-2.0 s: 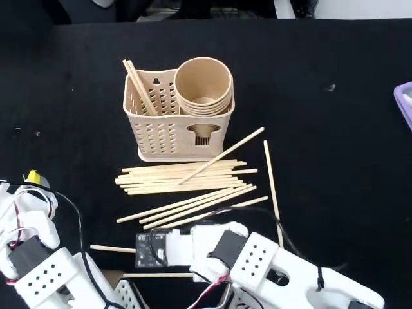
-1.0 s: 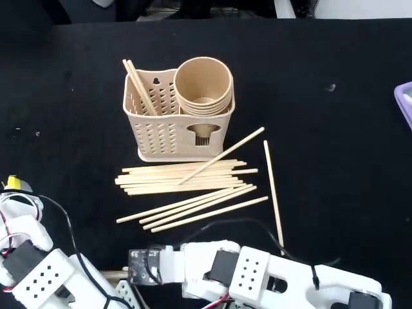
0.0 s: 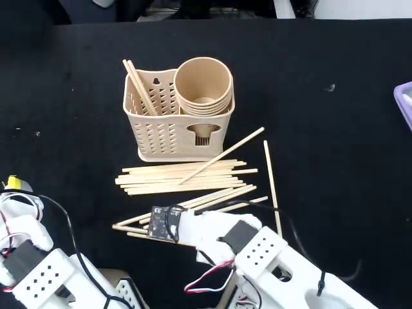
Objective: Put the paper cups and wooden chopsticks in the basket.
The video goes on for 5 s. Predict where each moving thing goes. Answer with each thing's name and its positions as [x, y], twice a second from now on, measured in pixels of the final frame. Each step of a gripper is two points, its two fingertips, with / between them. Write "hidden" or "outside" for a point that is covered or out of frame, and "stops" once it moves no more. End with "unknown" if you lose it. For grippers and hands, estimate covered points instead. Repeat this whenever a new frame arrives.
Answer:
right gripper: [200, 248]/[203, 233] [198, 252]/[201, 236] [195, 259]/[198, 240] [195, 257]/[198, 238] [191, 247]/[197, 228] [191, 243]/[196, 225] [191, 245]/[197, 226] [184, 249]/[189, 230] [181, 247]/[187, 229] [180, 248]/[185, 230] [176, 247]/[181, 230]

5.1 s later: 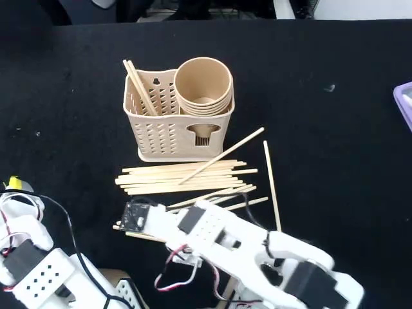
wooden chopstick: [174, 237] [178, 245] [180, 191] [172, 114] [161, 83] [154, 88] [148, 92] stops
wooden chopstick: [187, 244] [190, 251] [193, 200] [177, 127] [161, 97] [156, 100] [150, 104] stops
wooden chopstick: [196, 203] [196, 203] [196, 203] [196, 203] [196, 203] [196, 203] [196, 203] [196, 203] [196, 203] [195, 207] [195, 214]
wooden chopstick: [200, 207] [200, 207] [200, 207] [200, 207] [200, 207] [200, 207] [200, 207] [200, 207] [200, 207] [200, 211] [202, 217]
right gripper: [175, 247]/[180, 230] [179, 250]/[182, 243] [186, 200]/[190, 192] [168, 122]/[179, 113] [158, 95]/[172, 86] [162, 108]/[175, 101] [166, 120]/[178, 115] [180, 155]/[190, 145] [202, 203]/[208, 185] [209, 223]/[212, 203] [207, 224]/[206, 207]

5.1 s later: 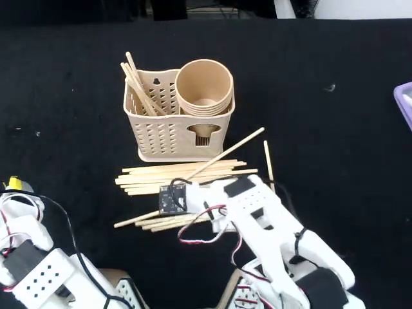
wooden chopstick: [195, 216] [196, 216] [196, 216] [196, 216] [196, 216] [196, 218] [191, 214] [177, 194] [151, 153] [137, 80] [138, 70]
wooden chopstick: [202, 218] [206, 217] [207, 216] [208, 216] [208, 215] [205, 216] [197, 212] [185, 194] [162, 156] [143, 84] [141, 71]
wooden chopstick: [210, 218] [211, 224] [212, 226] [213, 228] stops
right gripper: [206, 224]/[205, 207] [207, 223]/[207, 214] [206, 224]/[207, 212] [204, 225]/[206, 209] [202, 225]/[204, 208] [199, 225]/[200, 211] [194, 218]/[195, 209] [185, 200]/[187, 192] [158, 160]/[164, 152] [134, 84]/[144, 78] [135, 70]/[149, 61]

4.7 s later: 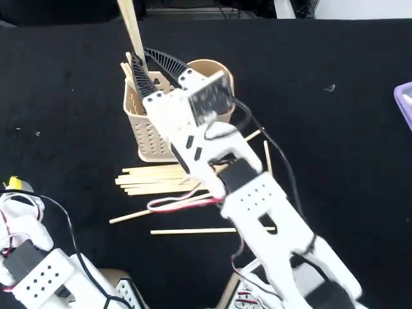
wooden chopstick: [168, 206] [168, 206] [168, 206] [168, 206] [168, 206] [165, 212] [164, 212] [164, 212] [168, 217] [186, 229] [197, 242]
wooden chopstick: [139, 52] [138, 82] [140, 88] [142, 93] [144, 98] stops
wooden chopstick: [142, 54] [141, 82] [145, 88] [148, 93] [151, 98] stops
right gripper: [133, 54]/[144, 49] [137, 80]/[152, 70] [157, 135]/[168, 121] [176, 189]/[184, 173] [191, 234]/[194, 214] [186, 233]/[187, 211] [180, 228]/[181, 207] [176, 227]/[177, 207] [173, 223]/[174, 213] [186, 232]/[186, 225] [196, 241]/[196, 229]

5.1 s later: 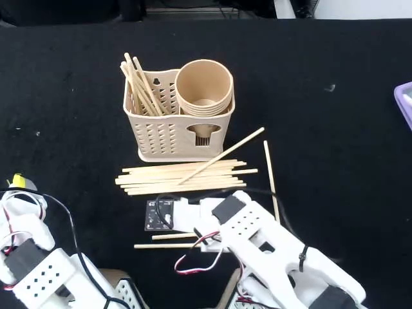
wooden chopstick: [197, 245] [197, 245] [199, 250] [199, 250] [198, 248] [197, 234] [197, 206] [184, 125] [158, 60] [148, 75] [149, 95]
wooden chopstick: [214, 234] [214, 234] [214, 235] [214, 235] [214, 235] [213, 227] [212, 204] [195, 134] [166, 75] [160, 84] [166, 99]
right gripper: [196, 242]/[196, 228] [196, 244]/[198, 229] [196, 248]/[198, 232] [194, 250]/[196, 232] [191, 250]/[193, 232] [191, 237]/[193, 223] [196, 210]/[199, 200] [182, 133]/[192, 127] [151, 65]/[165, 59] [138, 63]/[160, 56] [186, 99]/[216, 95]

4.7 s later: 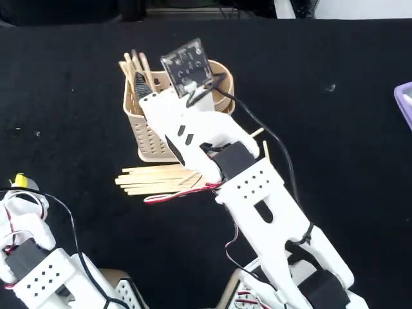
bundle of wooden chopsticks: [183, 178] [183, 178] [183, 178] [183, 178] [183, 178] [183, 178] [183, 178] [183, 178] [184, 180] [184, 187] [185, 188]
left gripper: [41, 203]/[37, 199] [44, 203]/[43, 197] [59, 198]/[61, 194] [85, 189]/[91, 192] [107, 187]/[113, 192] [132, 184]/[138, 189] [119, 171]/[127, 174] [109, 162]/[119, 162] [114, 174]/[122, 174] [117, 195]/[126, 197] [131, 197]/[139, 201]
right gripper: [138, 73]/[166, 66] [219, 116]/[250, 114] [269, 154]/[299, 155] [276, 174]/[301, 176] [283, 175]/[306, 180] stops

